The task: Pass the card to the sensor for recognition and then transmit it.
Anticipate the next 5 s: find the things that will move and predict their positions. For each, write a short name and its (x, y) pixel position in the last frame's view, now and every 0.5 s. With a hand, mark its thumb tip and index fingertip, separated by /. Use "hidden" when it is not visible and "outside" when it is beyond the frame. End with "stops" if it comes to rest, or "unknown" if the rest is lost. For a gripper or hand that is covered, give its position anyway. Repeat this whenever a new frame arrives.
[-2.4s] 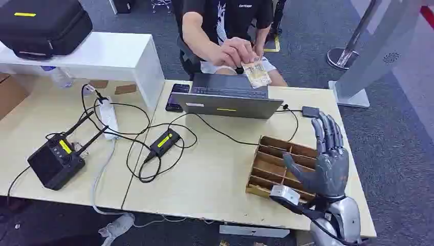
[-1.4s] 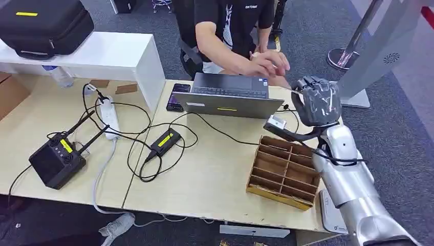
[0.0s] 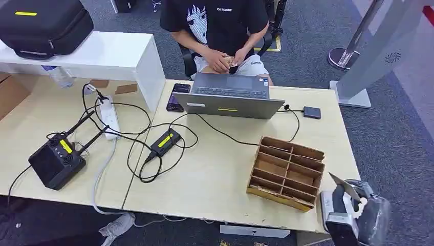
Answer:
pale yellow printed card: (344, 187) (351, 198) (357, 208) (362, 195) (325, 140) (275, 90) (251, 76) (229, 48) (234, 58) (235, 56) (236, 54)
robot hand: (346, 194)/(349, 181) (352, 203)/(351, 190) (359, 211)/(353, 198) (358, 197)/(362, 190) (317, 140)/(321, 132) (273, 93)/(276, 82) (252, 91)/(251, 74) (239, 124)/(246, 80) (260, 184)/(293, 137) (287, 206)/(310, 163) (299, 222)/(311, 181)
human hand on the left: (227, 56)/(229, 68) (228, 55)/(231, 67) (229, 54)/(232, 66) (229, 54)/(232, 65) (229, 49)/(231, 60) (247, 62)/(248, 74) (244, 69)/(247, 78) (225, 47)/(229, 52) (232, 57)/(236, 66) (234, 54)/(237, 65) (235, 50)/(238, 62)
human hand on the right: (233, 63)/(231, 67) (234, 61)/(232, 65) (235, 59)/(234, 64) (236, 58)/(234, 64) (235, 58)/(232, 64) (245, 57)/(244, 64) (246, 57)/(245, 63) (242, 55)/(239, 61) (236, 54)/(233, 61) stops

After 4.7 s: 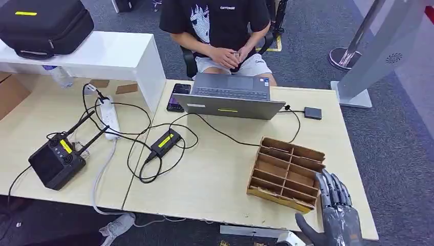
pale yellow printed card: (235, 56) (236, 53) (235, 53) (235, 52) (235, 53) hidden hidden hidden hidden (266, 60) (266, 65)
cardboard box with dividers: (286, 175) (286, 175) (289, 179) (294, 179) (308, 183) (318, 186) (310, 181) (293, 177) (289, 177) stops
tan printed card: (301, 202) (301, 202) (300, 206) (301, 202) (301, 189) (305, 188) (309, 186) (309, 190) (309, 193) (309, 194) (301, 158)
yellow-brown picture card: hidden hidden hidden hidden (272, 168) (281, 165) (275, 157) (255, 157) (249, 158) stops
yellow-brown picture card: hidden hidden hidden hidden hidden (281, 190) (272, 181) (266, 181) (264, 183) stops
robot hand: (298, 215)/(317, 174) (300, 227)/(307, 186) (305, 211)/(304, 200) (302, 206)/(298, 199) (300, 193)/(304, 187) (304, 190)/(308, 184) (307, 190)/(313, 183) (306, 193)/(312, 186) (305, 194)/(310, 187) (305, 196)/(309, 187) (300, 162)/(303, 153)
human hand on the left: (235, 52)/(238, 64) (236, 49)/(239, 60) (235, 49)/(238, 60) (235, 48)/(238, 59) (234, 49)/(238, 60) (289, 90)/(300, 96) (295, 136)/(312, 143) (285, 146)/(301, 150) (270, 112)/(283, 115) (254, 68)/(262, 72) (242, 66)/(247, 59)
human hand on the right: (237, 54)/(235, 63) (239, 52)/(235, 60) (239, 52)/(235, 60) (239, 52)/(235, 60) (238, 52)/(235, 60) (260, 51)/(260, 57) (272, 53)/(275, 61) (275, 53)/(278, 61) (270, 54)/(273, 62) (263, 55)/(266, 64) (261, 60)/(265, 68)

